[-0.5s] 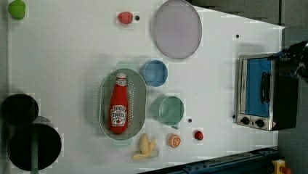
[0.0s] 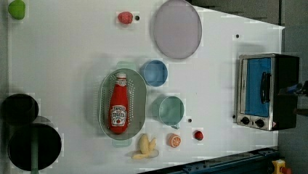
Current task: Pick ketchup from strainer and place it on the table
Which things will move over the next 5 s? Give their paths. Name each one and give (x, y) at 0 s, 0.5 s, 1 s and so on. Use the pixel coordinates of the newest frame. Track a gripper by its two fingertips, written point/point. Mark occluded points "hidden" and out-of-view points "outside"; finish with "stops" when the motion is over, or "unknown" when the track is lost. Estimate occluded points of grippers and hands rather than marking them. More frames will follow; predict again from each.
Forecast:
red ketchup bottle: (119, 106) (119, 106) (119, 106) (119, 106) (119, 106) (119, 105) (119, 103) (122, 99) (151, 81) (180, 64) (209, 49)
black robot gripper: (280, 91)/(289, 95) (226, 101)/(235, 106) (172, 110)/(181, 116) (125, 115)/(133, 122) (114, 120)/(124, 122) (109, 117)/(123, 118) (109, 115)/(122, 116) (112, 111)/(125, 112) (140, 92)/(154, 96) (168, 73)/(184, 80) (196, 56)/(213, 66)

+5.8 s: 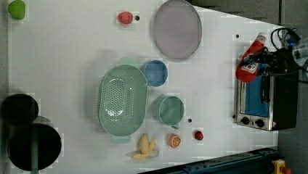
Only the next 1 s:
red ketchup bottle: (251, 60) (224, 73) (208, 74)
black robot gripper: (241, 63)/(255, 72) (215, 76)/(227, 83) (200, 78)/(212, 84)

